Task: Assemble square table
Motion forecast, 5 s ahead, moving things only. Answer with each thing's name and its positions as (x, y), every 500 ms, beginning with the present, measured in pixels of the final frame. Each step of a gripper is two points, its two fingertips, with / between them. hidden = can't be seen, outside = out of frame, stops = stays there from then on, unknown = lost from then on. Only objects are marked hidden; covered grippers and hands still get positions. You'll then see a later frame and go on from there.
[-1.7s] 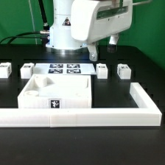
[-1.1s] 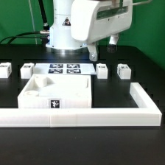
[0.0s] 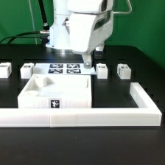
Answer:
white square tabletop: (57, 91) (57, 91) (57, 91) (57, 91) (57, 91) (57, 91) (57, 91) (60, 91) (74, 93) (94, 95) (103, 97)
gripper: (89, 67)/(97, 59) (86, 69)/(89, 62) (81, 73)/(81, 65) (73, 75)/(73, 67) (66, 81)/(67, 73) (67, 86)/(68, 77) (67, 82)/(67, 81) (67, 82)/(67, 81) (79, 84)/(79, 83) (97, 86)/(97, 85) (106, 88)/(106, 87)

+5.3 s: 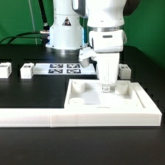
gripper: (106, 88)/(106, 87) (106, 93)/(105, 83) (103, 80)/(106, 72) (104, 71)/(109, 64) (100, 68)/(115, 63) (103, 67)/(124, 64) (114, 66)/(136, 64) (113, 66)/(135, 64) (113, 63)/(134, 62) (113, 63)/(133, 61) (114, 65)/(134, 64)

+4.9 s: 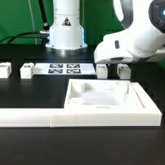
white table leg with tags: (124, 71) (124, 71) (124, 71) (125, 70) (124, 63) (122, 55) (122, 55) (124, 53) (125, 52) (126, 54) (126, 57)
gripper: (113, 64)/(133, 63) (115, 67)/(134, 66) (114, 70)/(133, 69) (120, 69)/(128, 69) (119, 66)/(127, 65) (115, 53)/(125, 53) (115, 57)/(125, 56) (117, 53)/(127, 52) (118, 55)/(128, 54) (118, 56)/(129, 54) (119, 60)/(130, 59)

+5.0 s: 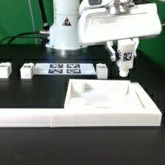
white table leg with tags: (126, 57) (128, 62) (128, 65) (129, 73) (131, 78) (132, 81) (133, 86) stops
gripper: (119, 60)/(130, 59) (120, 65)/(132, 64) (120, 68)/(132, 67) (119, 78)/(131, 77) (120, 81)/(132, 80) (122, 85)/(134, 83) (123, 90)/(135, 88) (122, 91)/(134, 90) (115, 92)/(140, 89) (115, 78)/(142, 76) (118, 77)/(144, 73)

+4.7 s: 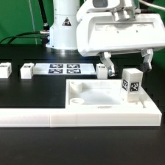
white square tabletop: (102, 97) (102, 97) (102, 97) (102, 97) (103, 97) (104, 97) stops
gripper: (116, 73)/(143, 71) (122, 78)/(149, 73) (118, 79)/(145, 73) (119, 81)/(141, 76) (124, 80)/(136, 77) (125, 79)/(139, 78) (128, 79)/(141, 80) (124, 79)/(147, 81) (121, 82)/(152, 81) (123, 83)/(150, 79) (125, 84)/(147, 78)

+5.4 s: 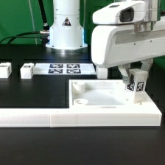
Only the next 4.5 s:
gripper: (131, 82)/(141, 80) (129, 83)/(141, 81) (127, 82)/(142, 82) (129, 81)/(142, 83) (123, 81)/(150, 83) (120, 82)/(151, 80) (122, 82)/(148, 78) (123, 83)/(143, 77) (129, 81)/(138, 78) (126, 81)/(139, 80)

